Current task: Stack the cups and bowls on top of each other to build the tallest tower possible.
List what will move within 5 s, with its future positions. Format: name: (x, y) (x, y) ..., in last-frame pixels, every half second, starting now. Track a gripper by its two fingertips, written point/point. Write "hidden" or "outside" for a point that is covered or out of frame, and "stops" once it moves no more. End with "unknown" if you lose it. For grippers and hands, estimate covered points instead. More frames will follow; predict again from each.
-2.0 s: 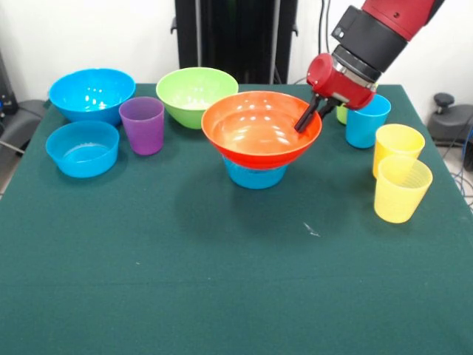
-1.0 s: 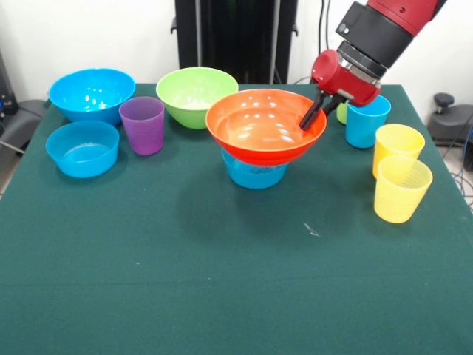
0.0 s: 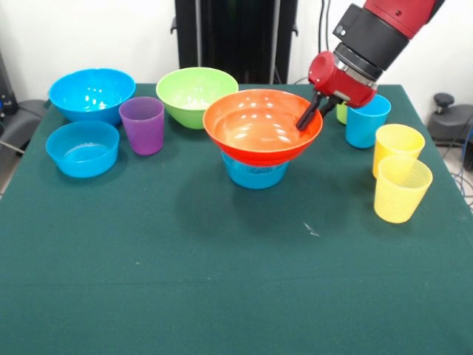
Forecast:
orange bowl: (263, 126) (259, 124) (251, 118) (243, 118) (240, 120) (242, 121) (246, 121) (256, 121) (262, 122) (257, 123) (256, 122)
gripper: (304, 132)/(304, 132) (298, 129)/(298, 129) (289, 123)/(289, 123) (280, 125)/(280, 125) (278, 127)/(278, 127) (277, 127)/(277, 127) (285, 127)/(285, 127) (297, 126)/(297, 126) (299, 127)/(299, 127) (294, 129)/(294, 129) (294, 129)/(294, 129)

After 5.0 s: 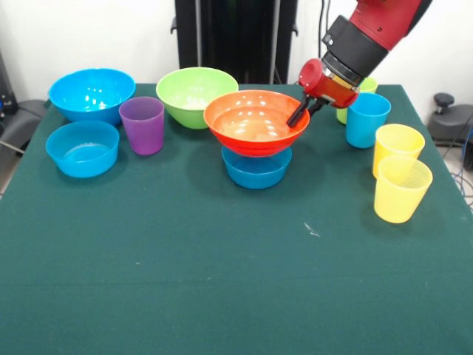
orange bowl: (256, 122) (256, 122) (254, 124) (251, 125) (247, 126) (247, 126) (247, 126) (248, 126) (249, 127) (251, 130) (252, 131)
gripper: (294, 129)/(294, 129) (294, 129)/(294, 129) (293, 129)/(293, 129) (287, 130)/(287, 130) (283, 130)/(283, 130) (283, 130)/(283, 130) (283, 130)/(283, 130) (283, 130)/(283, 130) (283, 133)/(283, 133) (286, 138)/(286, 138) (286, 139)/(286, 139)

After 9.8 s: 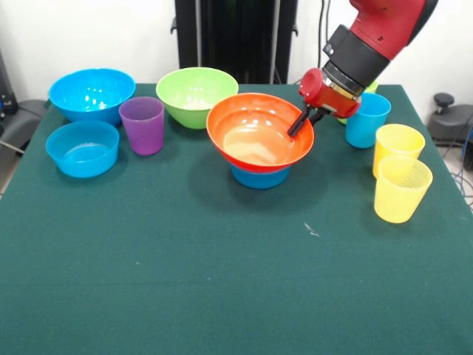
gripper: (295, 139)/(295, 139) (295, 139)/(295, 139) (296, 140)/(294, 139) (303, 143)/(287, 136) (303, 143)/(287, 136) (305, 140)/(288, 132) (317, 127)/(299, 118) (327, 109)/(308, 99) (334, 103)/(313, 94) (282, 99)/(258, 90) (249, 65)/(222, 56)

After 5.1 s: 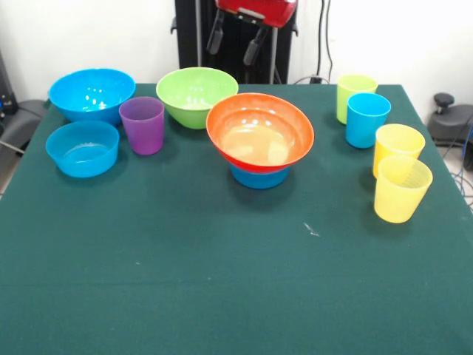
gripper: (247, 63)/(220, 55) (233, 76)/(206, 70) (230, 92)/(203, 88) (231, 92)/(204, 90) (244, 90)/(216, 89) (246, 92)/(218, 92) (243, 92)/(216, 93) (241, 92)/(214, 93) (246, 89)/(220, 90) (251, 95)/(227, 97) (249, 98)/(226, 100)

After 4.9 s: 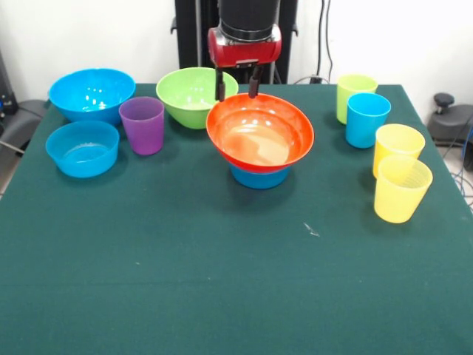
orange bowl: (260, 132) (260, 132) (260, 132) (260, 132) (260, 132) (260, 132) (252, 128) (247, 123) stops
gripper: (251, 97)/(227, 100) (249, 98)/(225, 100) (253, 103)/(229, 106) (261, 112)/(238, 115) (267, 115)/(244, 119) (260, 116)/(238, 119) (251, 114)/(230, 117) (250, 113)/(229, 117) (247, 111)/(226, 114) (253, 110)/(232, 114) (266, 109)/(244, 113)

